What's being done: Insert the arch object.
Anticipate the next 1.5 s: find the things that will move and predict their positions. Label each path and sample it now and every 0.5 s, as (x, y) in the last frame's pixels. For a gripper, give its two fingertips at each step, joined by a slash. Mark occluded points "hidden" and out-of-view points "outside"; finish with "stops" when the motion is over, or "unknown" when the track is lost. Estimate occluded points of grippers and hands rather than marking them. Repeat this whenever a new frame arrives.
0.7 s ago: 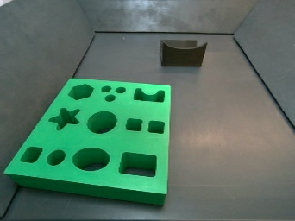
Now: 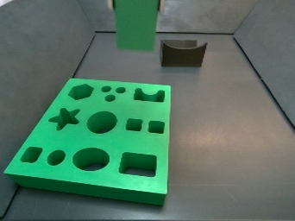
green arch block: (137, 17) (147, 56) (150, 69) (152, 82)
green board with shaped holes: (100, 137) (100, 137) (100, 137) (103, 132)
robot gripper: (112, 10)/(161, 12) (126, 55)/(168, 61) (130, 68)/(169, 72) (134, 81)/(170, 85)

